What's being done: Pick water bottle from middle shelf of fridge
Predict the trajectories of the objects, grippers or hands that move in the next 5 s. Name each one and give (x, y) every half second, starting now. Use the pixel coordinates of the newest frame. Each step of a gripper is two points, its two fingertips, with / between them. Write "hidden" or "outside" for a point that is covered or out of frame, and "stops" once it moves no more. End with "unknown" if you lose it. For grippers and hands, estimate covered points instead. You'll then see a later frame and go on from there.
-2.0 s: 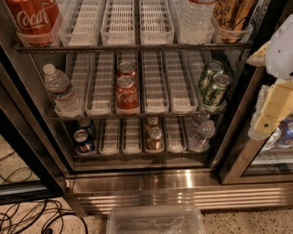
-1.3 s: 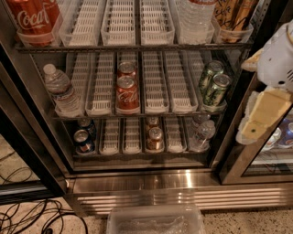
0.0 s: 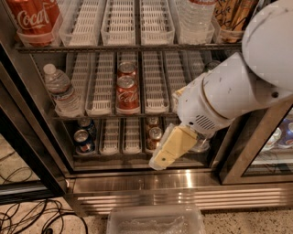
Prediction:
robot gripper: (153, 166)/(173, 95) (136, 179)/(158, 105) (112, 181)/(141, 108) (84, 176)/(123, 109) (56, 172)/(105, 110) (52, 170)/(102, 110) (42, 163)/(96, 110) (26, 166)/(84, 113) (10, 169)/(73, 116) (1, 168)/(67, 116) (5, 158)/(71, 110)

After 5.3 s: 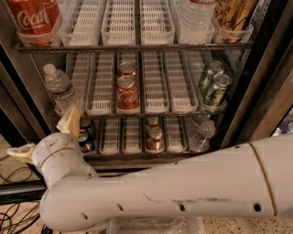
robot gripper: (8, 152)/(75, 106) (23, 130)/(89, 93) (30, 123)/(97, 93) (28, 128)/(95, 98) (29, 125)/(95, 97) (34, 118)/(91, 97) (40, 107)/(84, 94) (41, 103)/(82, 91) (47, 94)/(80, 86) (49, 95)/(82, 87) (50, 95)/(84, 87)

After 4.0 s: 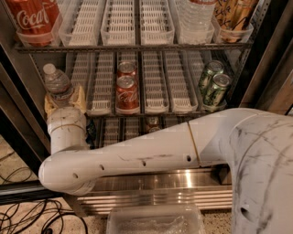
clear plastic water bottle: (62, 91) (62, 90) (62, 89) (63, 88) (64, 87) (64, 87) (64, 87) (64, 88) (64, 88) (56, 79) (54, 76)
robot gripper: (47, 94)/(80, 86) (49, 95)/(82, 87) (50, 95)/(84, 87) (52, 95)/(85, 88) (54, 94)/(83, 88) (55, 94)/(80, 88) (55, 94)/(79, 89) (55, 94)/(78, 89) (54, 94)/(78, 88) (45, 85)/(70, 79) (43, 83)/(68, 76)

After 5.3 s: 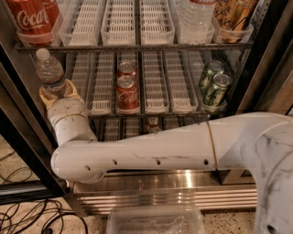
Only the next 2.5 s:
clear plastic water bottle: (53, 79) (57, 90) (60, 94) (63, 95) (66, 96) (72, 92)
robot gripper: (42, 87)/(67, 80) (43, 100)/(71, 94) (46, 104)/(74, 100) (48, 105)/(76, 101) (50, 105)/(79, 102) (56, 101)/(84, 100)

